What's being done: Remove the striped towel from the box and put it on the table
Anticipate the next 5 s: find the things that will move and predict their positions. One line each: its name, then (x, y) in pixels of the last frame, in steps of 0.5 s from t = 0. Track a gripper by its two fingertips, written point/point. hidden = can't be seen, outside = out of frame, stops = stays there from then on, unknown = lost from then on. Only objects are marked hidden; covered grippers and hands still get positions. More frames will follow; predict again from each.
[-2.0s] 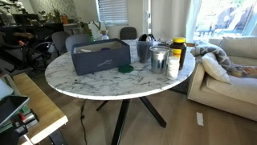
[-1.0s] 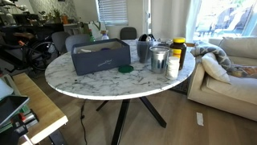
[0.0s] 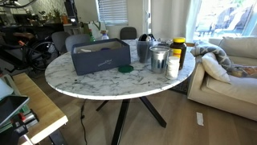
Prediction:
striped towel: (91, 57) (91, 57) (91, 57) (91, 57) (91, 57) (91, 57) (91, 57) (91, 58) (91, 55) (89, 49) (87, 41)
gripper: (76, 26)/(77, 23) (78, 37)/(79, 32) (82, 41)/(83, 36) (82, 50)/(83, 44) (81, 51)/(83, 44) (80, 54)/(81, 48) (84, 56)/(85, 52) (88, 56)/(88, 56) (87, 52)/(88, 52) (87, 36)/(87, 36) (84, 30)/(84, 30)

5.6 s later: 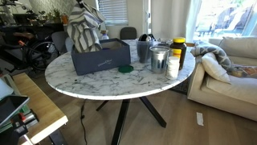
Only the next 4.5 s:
striped towel: (85, 31) (84, 21) (84, 12) (80, 8) (73, 8) (70, 18) (67, 22) (68, 29) (69, 34) (72, 38)
gripper: (82, 7)/(82, 7) outside outside outside outside outside outside (65, 7)/(65, 7) (67, 17)/(67, 17) (74, 22)/(74, 21)

